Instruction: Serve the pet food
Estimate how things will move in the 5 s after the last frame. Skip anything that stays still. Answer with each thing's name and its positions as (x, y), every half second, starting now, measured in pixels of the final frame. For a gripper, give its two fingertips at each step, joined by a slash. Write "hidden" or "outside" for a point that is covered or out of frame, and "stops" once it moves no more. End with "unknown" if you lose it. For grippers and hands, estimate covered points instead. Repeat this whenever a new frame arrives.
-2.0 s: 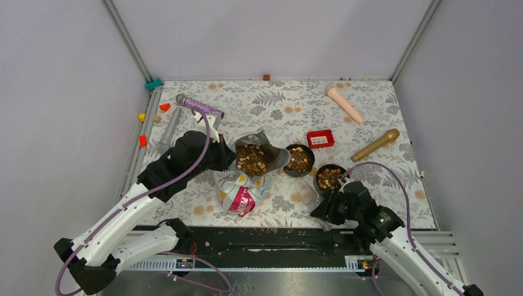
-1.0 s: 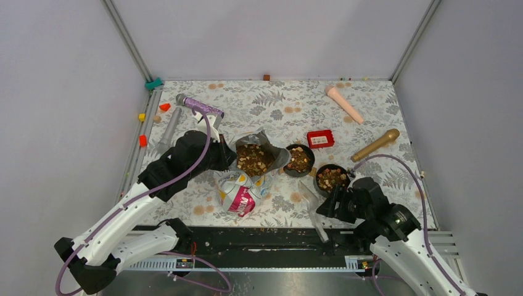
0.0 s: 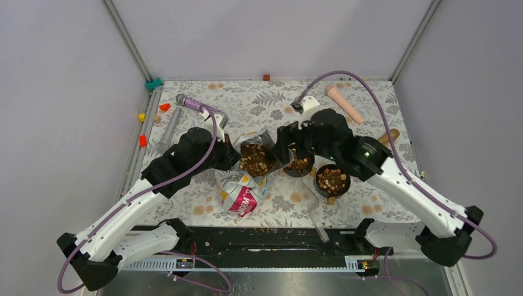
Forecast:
printed pet food bag: (248, 175) (250, 176) (254, 177) (257, 178) (258, 178) (258, 177) (258, 176) (259, 174) (257, 171) stops
black bowl of kibble: (298, 160) (298, 160) (298, 160) (298, 160) (298, 160) (298, 160) (298, 160) (299, 161) (305, 163) stops
black bowl of kibble: (333, 181) (333, 181) (333, 181) (333, 181) (333, 181) (333, 181) (333, 181) (334, 181) (341, 181) (346, 182) (346, 182)
robot's left gripper: (241, 156)/(241, 156) (243, 158)/(243, 158) (239, 164)/(258, 176) (235, 175)/(256, 191) (240, 184)/(260, 202) (254, 195)/(275, 215) (253, 191)/(267, 201) (258, 192)/(258, 192) (231, 173)/(231, 173) (219, 169)/(220, 169) (218, 168)/(218, 168)
robot's right gripper: (273, 149)/(295, 138) (262, 143)/(278, 132) (267, 137)/(267, 137) (275, 142)/(275, 142) (277, 141)/(277, 141) (279, 141)/(279, 141) (281, 141)/(281, 141) (284, 140)/(284, 140) (300, 145)/(300, 145) (289, 146)/(307, 132) (290, 164)/(291, 137)

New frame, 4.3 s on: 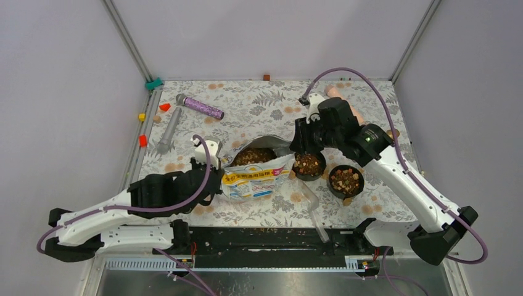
printed pet food bag: (256, 169) (254, 170) (252, 170) (250, 171) (253, 172) (256, 172) (257, 173) (257, 173) (261, 173) (267, 175) (270, 177)
black bowl of kibble: (309, 164) (309, 165) (308, 165) (308, 165) (311, 166) (314, 168) (315, 168) (315, 168) (315, 168) (318, 170) (322, 171)
black bowl of kibble: (346, 182) (346, 182) (346, 182) (346, 182) (349, 181) (352, 181) (354, 181) (354, 181) (354, 181) (358, 180) (361, 180)
robot's left gripper: (222, 170)/(222, 170) (218, 167)/(219, 167) (218, 167)/(218, 168) (211, 164)/(211, 164) (217, 159)/(217, 159) (218, 165)/(219, 165) (219, 166)/(220, 166) (219, 166)/(220, 166) (220, 162)/(240, 180) (240, 155)/(257, 177) (250, 172)/(252, 175)
robot's right gripper: (291, 147)/(298, 144) (293, 162)/(298, 135) (283, 162)/(281, 139) (285, 152)/(285, 152) (298, 152)/(298, 152) (303, 160)/(301, 147) (289, 169)/(284, 148) (287, 166)/(283, 148) (285, 158)/(285, 158) (288, 159)/(288, 159) (293, 158)/(293, 158)

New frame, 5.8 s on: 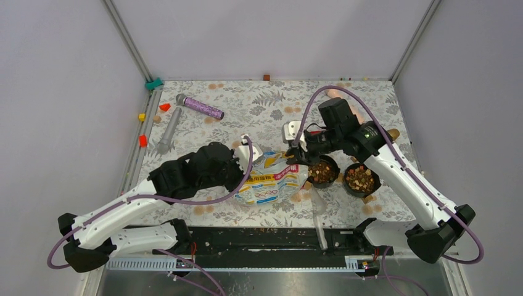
robot's left gripper: (249, 175)/(249, 176) (248, 176)/(249, 176) (239, 166)/(249, 179) (243, 175)/(244, 176) stops
robot's right gripper: (287, 163)/(286, 156) (282, 165)/(281, 163) (283, 166)/(283, 166) (282, 166)/(281, 163) (274, 175)/(272, 163) (271, 170)/(270, 165) (259, 173)/(259, 173) (262, 172)/(260, 163) (276, 166)/(276, 165) (287, 166)/(287, 166) (295, 166)/(294, 163)

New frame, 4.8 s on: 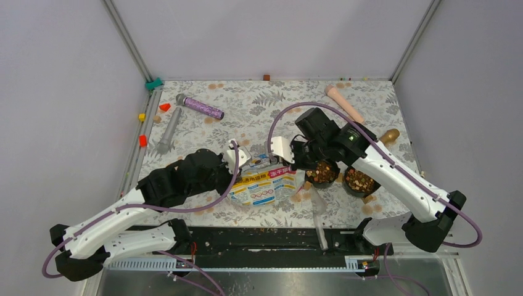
robot's left gripper: (240, 177)/(240, 177) (241, 177)/(241, 177) (262, 167)/(270, 180) (271, 173)/(272, 175) (263, 178)/(264, 180) (254, 172)/(260, 183) (244, 172)/(251, 184) (228, 168)/(241, 181) (216, 169)/(228, 179) (209, 172)/(218, 178) (200, 173)/(212, 182)

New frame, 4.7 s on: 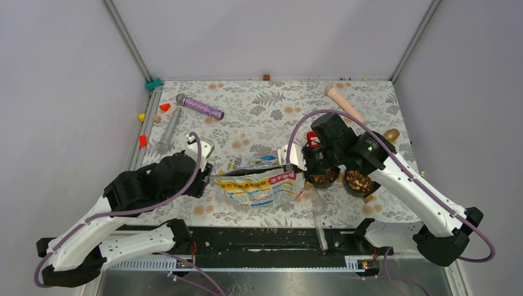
robot's left gripper: (198, 174)/(208, 180) (201, 170)/(216, 181) (215, 175)/(216, 175) (226, 174)/(231, 182) (234, 171)/(243, 186) (252, 176)/(256, 187) (253, 182)/(253, 182) (252, 180)/(253, 180) (252, 180)/(252, 180) (250, 170)/(257, 182) (255, 178)/(255, 179)
robot's right gripper: (296, 170)/(296, 170) (297, 170)/(297, 170) (297, 170)/(297, 170) (297, 171)/(297, 171) (298, 171)/(298, 171) (298, 171)/(298, 171) (299, 168)/(299, 168) (283, 179)/(279, 162) (272, 173)/(272, 170) stops

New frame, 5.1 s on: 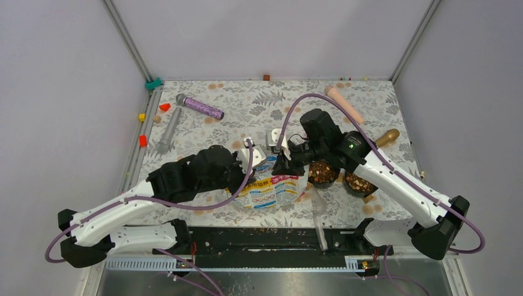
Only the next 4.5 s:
robot's right gripper: (272, 174)/(272, 173) (258, 177)/(257, 171) (263, 176)/(262, 170) (262, 179)/(259, 172) (260, 180)/(257, 175) (260, 176)/(260, 176) (263, 176)/(261, 171) (264, 176)/(263, 176) (275, 180)/(271, 173) (272, 184)/(269, 173)

